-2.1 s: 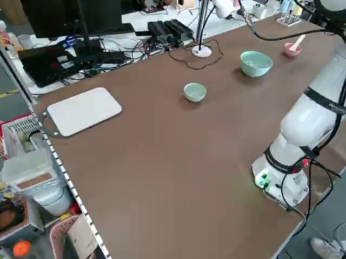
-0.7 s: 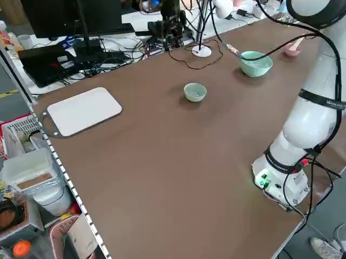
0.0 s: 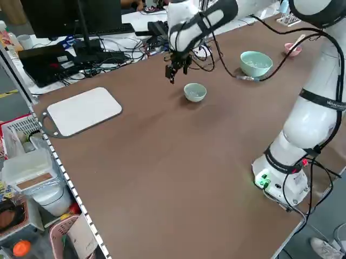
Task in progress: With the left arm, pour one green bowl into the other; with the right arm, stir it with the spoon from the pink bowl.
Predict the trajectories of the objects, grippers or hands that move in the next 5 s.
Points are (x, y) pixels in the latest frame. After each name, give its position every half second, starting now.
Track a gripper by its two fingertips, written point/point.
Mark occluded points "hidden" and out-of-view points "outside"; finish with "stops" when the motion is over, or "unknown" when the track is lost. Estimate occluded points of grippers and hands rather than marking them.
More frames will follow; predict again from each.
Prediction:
small green bowl: (195, 92) (195, 92) (195, 92) (195, 92) (194, 85) (192, 78) (194, 69) (207, 54) (218, 44) (227, 43) (235, 43)
left gripper: (172, 83)/(186, 74) (176, 88)/(187, 80) (179, 94)/(189, 87) (182, 99)/(190, 93) (182, 92)/(188, 87) (183, 84)/(186, 81) (185, 74)/(188, 72) (199, 58)/(201, 56) (211, 47)/(213, 45) (223, 46)/(225, 44) (234, 45)/(235, 43)

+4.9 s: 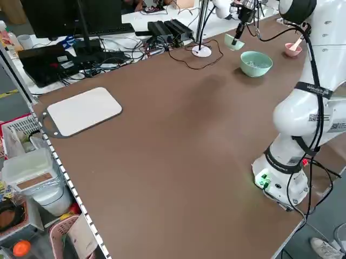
small green bowl: (234, 43) (238, 45) (242, 47) (245, 48) (246, 44) (247, 41) (249, 41) (251, 37) (251, 37) (247, 35) (239, 31)
light wooden spoon: (297, 43) (297, 41) (297, 39) (297, 36) (298, 32) (298, 28) (298, 24) (297, 22) (297, 21) (295, 21) (293, 20)
left gripper: (233, 45)/(234, 43) (238, 47)/(239, 45) (243, 49)/(244, 47) (247, 49)/(248, 48) (249, 45)/(249, 44) (250, 43)/(251, 41) (252, 44)/(252, 42) (254, 40)/(254, 38) (254, 40)/(254, 39) (249, 38)/(250, 37) (242, 35)/(242, 33)
right gripper: (302, 36)/(304, 37) (302, 33)/(305, 35) (303, 31)/(305, 32) (303, 28)/(305, 29) (303, 23)/(306, 25) (304, 19)/(306, 20) (303, 16)/(305, 17) (303, 14)/(305, 15) (302, 12)/(304, 13) (299, 11)/(302, 12) (297, 9)/(299, 11)

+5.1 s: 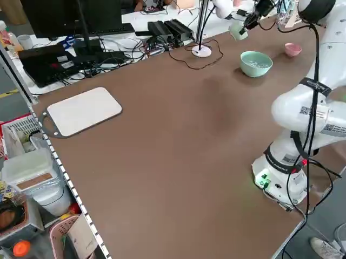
small green bowl: (238, 31) (224, 39) (210, 47) (200, 66) (194, 80) (193, 91) (193, 95) stops
light wooden spoon: (292, 19) (284, 26) (276, 33) (275, 41) (272, 44) (268, 45) (264, 49) (261, 52) (257, 52) (254, 53) (258, 55)
left gripper: (241, 34)/(241, 32) (225, 42)/(225, 39) (209, 49)/(210, 46) (198, 70)/(199, 66) (193, 84)/(193, 81) (192, 95)/(192, 92) (190, 97)/(192, 93) (183, 84)/(187, 79) (173, 62)/(178, 57) (162, 40)/(169, 34) (165, 24)/(175, 17)
right gripper: (296, 9)/(298, 10) (288, 14)/(291, 15) (281, 18)/(283, 19) (280, 24)/(282, 24) (278, 27)/(280, 28) (274, 29)/(276, 30) (270, 33)/(272, 35) (267, 36)/(269, 37) (263, 37)/(266, 38) (260, 38)/(262, 39) (263, 40)/(265, 41)

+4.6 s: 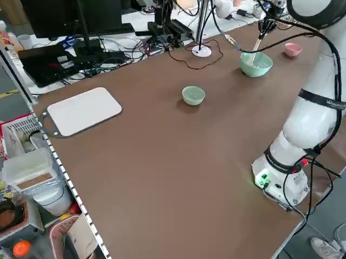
light wooden spoon: (254, 53) (259, 55) (256, 54) (251, 49) (263, 39) (274, 29) (286, 23) (295, 21) (300, 25) (303, 28) (303, 29)
left gripper: (160, 35)/(167, 30) (166, 21)/(177, 13) (171, 14)/(184, 7) (174, 12)/(189, 6) (174, 11)/(190, 6) (174, 10)/(191, 5) (173, 9)/(190, 3) (172, 7)/(189, 2) (172, 7)/(189, 1) stops
right gripper: (259, 38)/(262, 39) (263, 40)/(266, 41) (261, 40)/(263, 40) (258, 35)/(260, 36) (268, 24)/(271, 25) (279, 13)/(281, 15) (290, 8)/(292, 9) (299, 8)/(301, 9) (304, 13)/(307, 14) (308, 17)/(310, 18) (308, 19)/(310, 20)

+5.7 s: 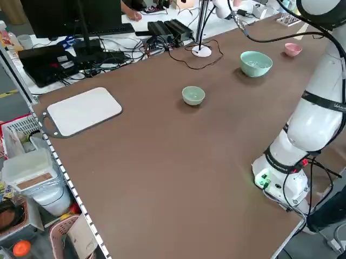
light wooden spoon: (303, 31) (301, 33) (300, 36) (298, 39) (298, 40) (297, 41) stops
right gripper: (309, 21)/(311, 22) (308, 23)/(310, 24) (308, 25)/(310, 26) (307, 27)/(309, 28) (306, 29)/(308, 30) (305, 30)/(308, 31) (305, 31)/(307, 32) (305, 32)/(307, 33) stops

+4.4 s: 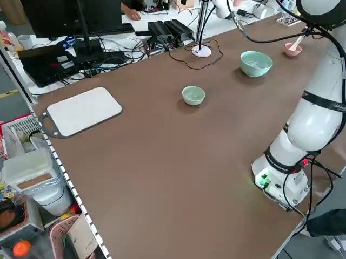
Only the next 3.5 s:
right gripper: (303, 33)/(307, 35) (302, 32)/(308, 36) (302, 28)/(308, 32) (304, 22)/(311, 25) (307, 15)/(314, 19) outside outside outside

